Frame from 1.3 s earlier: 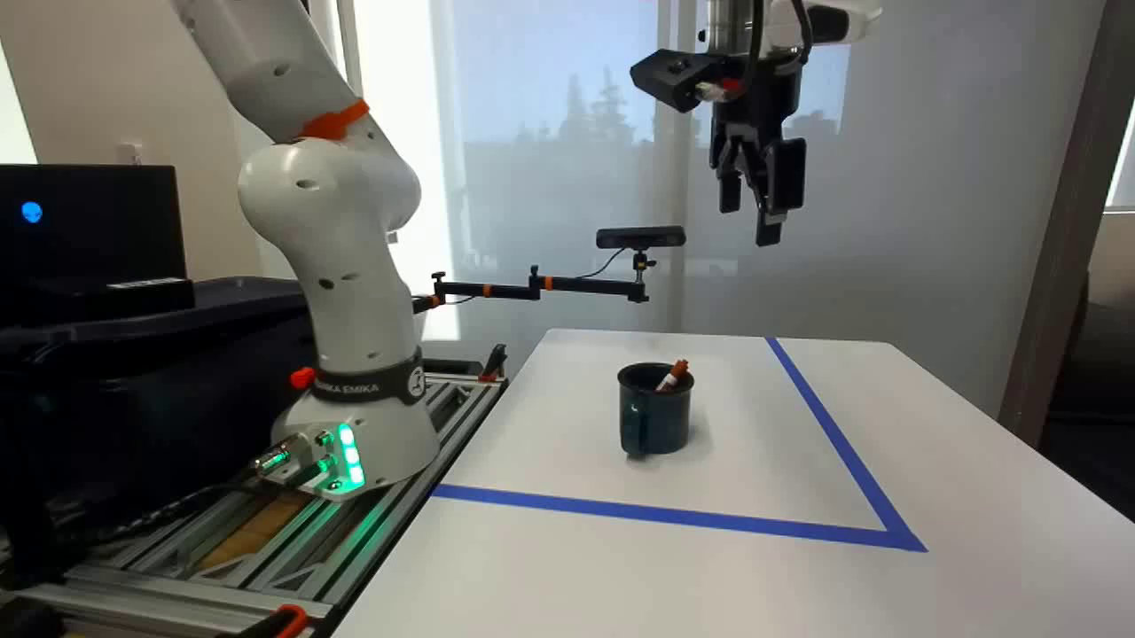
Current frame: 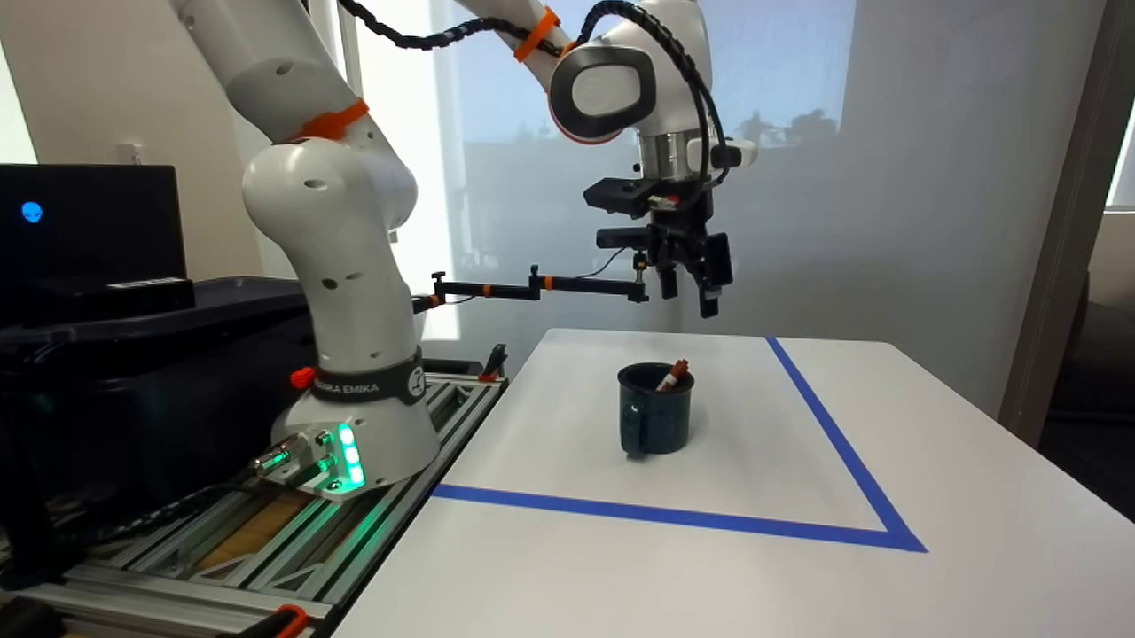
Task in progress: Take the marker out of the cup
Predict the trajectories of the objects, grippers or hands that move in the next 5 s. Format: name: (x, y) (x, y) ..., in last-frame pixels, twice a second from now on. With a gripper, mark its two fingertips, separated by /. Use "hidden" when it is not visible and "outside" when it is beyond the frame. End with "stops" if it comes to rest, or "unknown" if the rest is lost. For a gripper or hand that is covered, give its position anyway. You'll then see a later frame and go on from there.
red and white marker: (656, 395) (656, 395) (656, 395) (656, 395) (656, 395) (658, 395) (660, 395) (645, 388) (661, 379) (685, 370) (702, 411)
gripper: (708, 316)/(671, 299) (706, 340)/(666, 320) (698, 360)/(659, 342) (693, 373)/(662, 358) (691, 380)/(666, 367) (692, 379)/(669, 368) (687, 374)/(678, 369) (677, 370)/(668, 365) (674, 321)/(665, 317) (715, 327)/(705, 323) (736, 382)/(725, 376)

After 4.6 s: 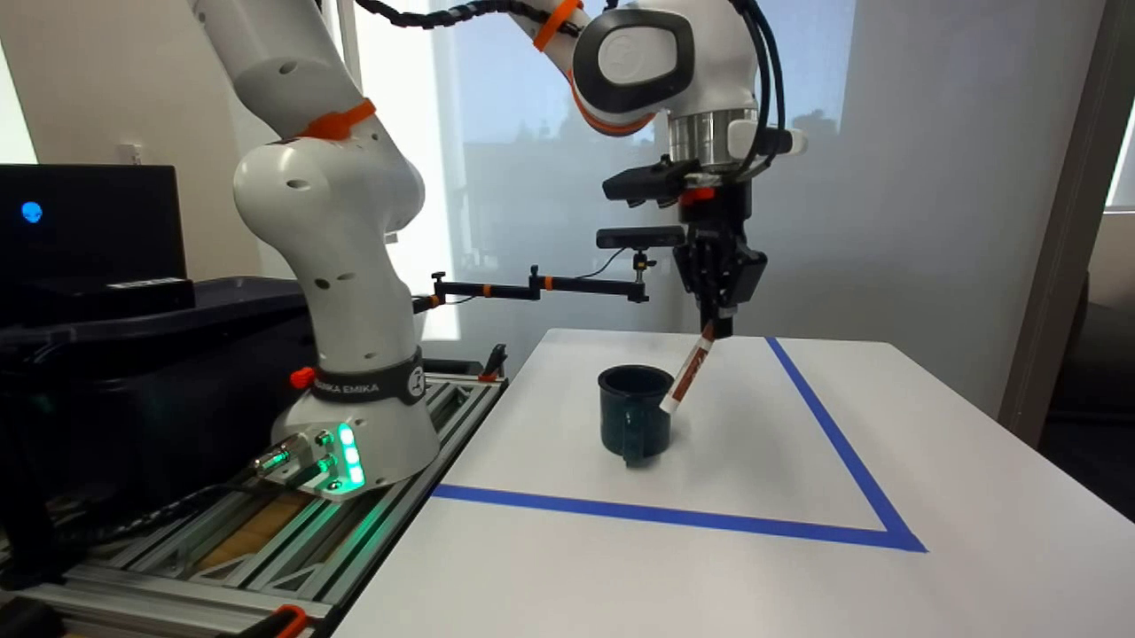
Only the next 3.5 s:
red and white marker: (690, 369) (705, 422) (718, 449) (723, 459) (739, 478) (781, 519) (837, 576) (917, 632)
gripper: (721, 336)/(711, 332) (737, 393)/(727, 387) (753, 422)/(742, 415) (763, 445)/(752, 438) (772, 442)/(746, 428) (735, 392)/(700, 363) (703, 336)/(696, 313) (697, 328)/(699, 307)

